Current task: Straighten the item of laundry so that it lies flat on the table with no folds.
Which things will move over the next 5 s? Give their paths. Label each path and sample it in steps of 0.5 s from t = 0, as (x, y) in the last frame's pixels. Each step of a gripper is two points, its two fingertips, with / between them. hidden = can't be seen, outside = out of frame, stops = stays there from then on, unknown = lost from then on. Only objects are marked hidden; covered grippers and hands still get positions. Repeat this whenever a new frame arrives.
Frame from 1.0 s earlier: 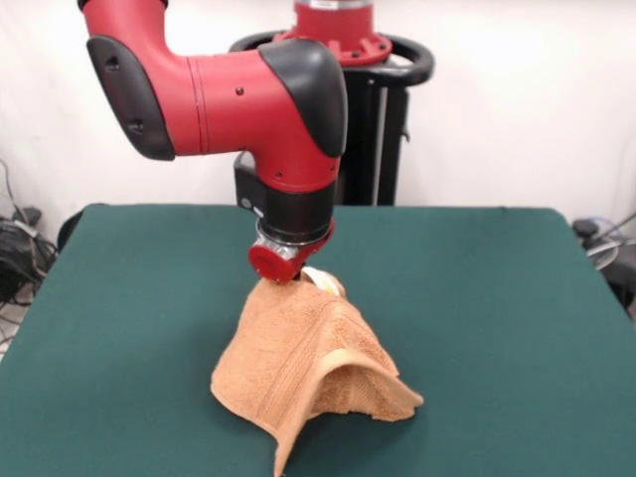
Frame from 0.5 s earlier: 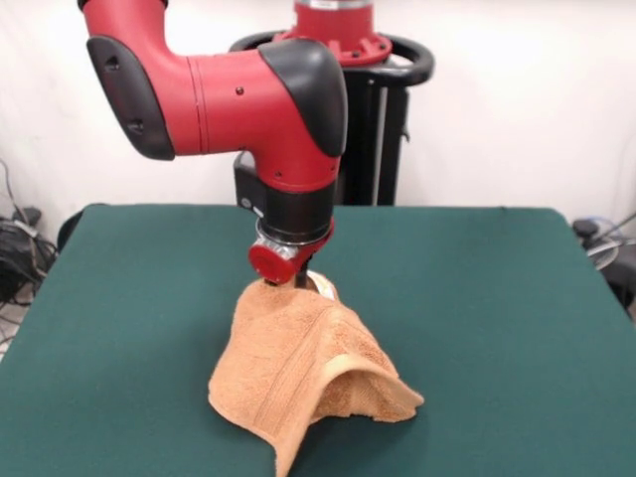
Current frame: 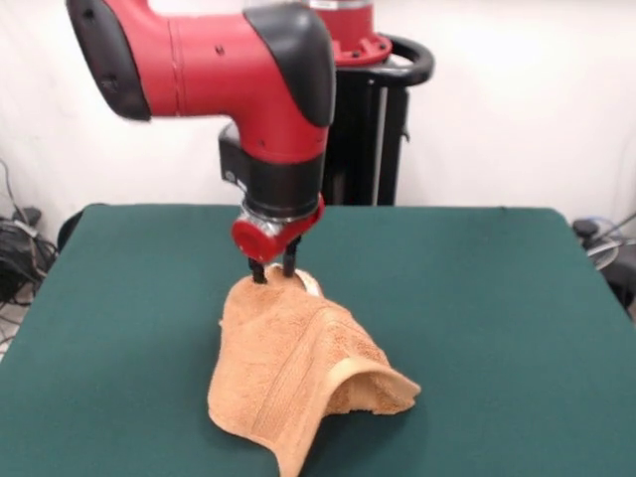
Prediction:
gripper: (292, 273)/(274, 291) (283, 219)/(257, 235) (270, 206)/(237, 221) (263, 256)/(215, 267) (287, 374)/(223, 372) (350, 454)/(290, 436) (340, 447)/(291, 425) (300, 475)/(264, 444) outside/(254, 450) outside/(227, 447) (226, 462)/(184, 449)

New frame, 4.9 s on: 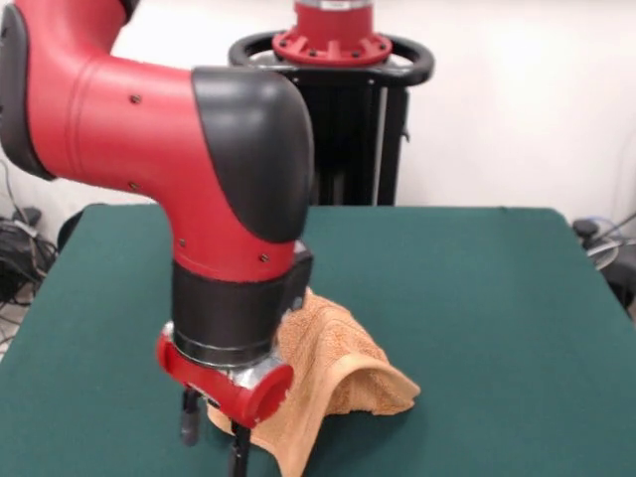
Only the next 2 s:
orange towel: (299, 364) (299, 364) (299, 364) (309, 358) (318, 352)
gripper: (235, 471)/(201, 448) (231, 442)/(181, 446) (260, 422)/(229, 451) (299, 345)/(289, 377) (362, 294)/(361, 322)

